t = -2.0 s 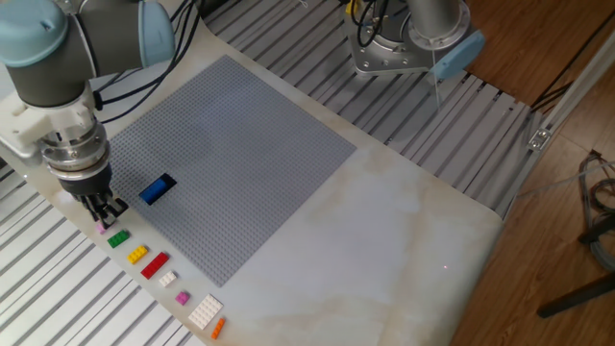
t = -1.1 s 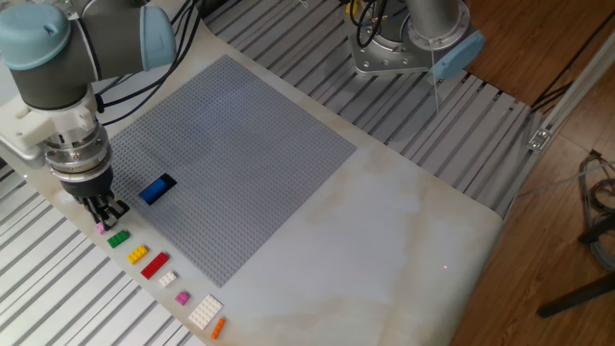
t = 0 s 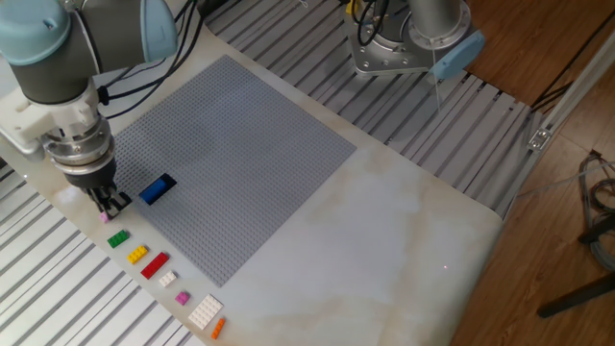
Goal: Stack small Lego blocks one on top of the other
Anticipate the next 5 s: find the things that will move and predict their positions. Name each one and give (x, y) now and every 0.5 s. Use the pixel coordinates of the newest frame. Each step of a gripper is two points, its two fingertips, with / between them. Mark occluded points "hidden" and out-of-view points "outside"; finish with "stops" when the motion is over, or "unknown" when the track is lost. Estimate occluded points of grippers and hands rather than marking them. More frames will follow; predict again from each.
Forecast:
light pink Lego brick: (110, 214) (113, 208) (117, 203) (120, 203) (125, 203) (129, 203) (132, 204) (135, 203) (138, 199) (142, 194) (146, 190)
gripper: (109, 215)/(109, 215) (114, 205)/(114, 205) (118, 202)/(118, 202) (122, 202)/(121, 201) (125, 202)/(125, 202) (130, 203)/(129, 202) (133, 203)/(132, 203) (137, 205)/(136, 204) (140, 198)/(139, 198) (144, 193)/(144, 192) (149, 190)/(149, 189)

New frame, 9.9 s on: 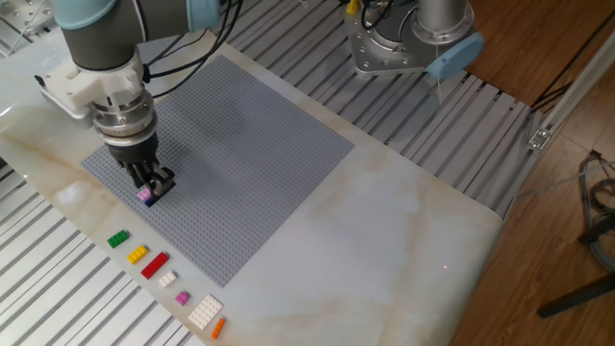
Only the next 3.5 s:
gripper: (158, 198)/(142, 186) (152, 191)/(141, 183) (124, 173)/(123, 172) (93, 163)/(92, 162) (69, 171)/(68, 171) (59, 181)/(59, 180) (58, 187)/(58, 186) (59, 192)/(59, 191)

